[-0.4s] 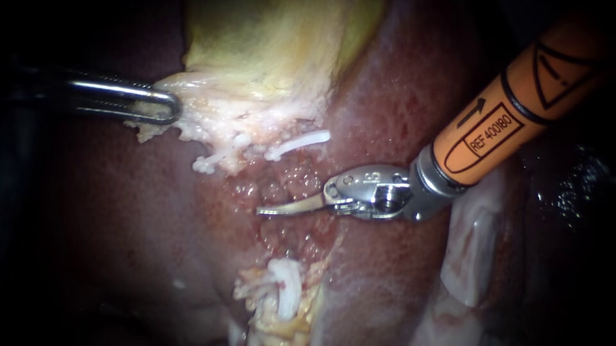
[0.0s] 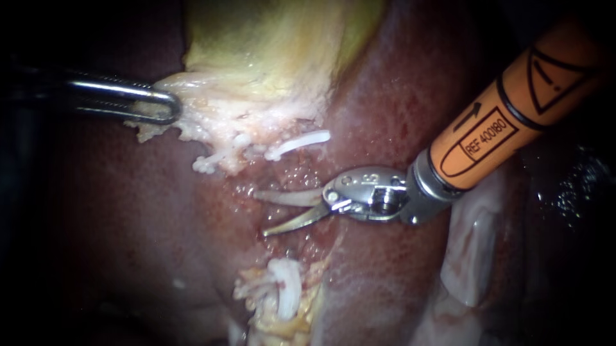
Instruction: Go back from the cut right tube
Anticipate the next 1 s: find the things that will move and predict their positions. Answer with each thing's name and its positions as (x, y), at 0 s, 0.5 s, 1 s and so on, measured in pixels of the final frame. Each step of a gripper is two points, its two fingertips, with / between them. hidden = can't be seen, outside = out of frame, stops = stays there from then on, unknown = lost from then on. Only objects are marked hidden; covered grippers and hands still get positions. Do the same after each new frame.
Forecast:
right gripper: (252, 195)/(264, 234) (290, 197)/(293, 244) (370, 171)/(371, 224)

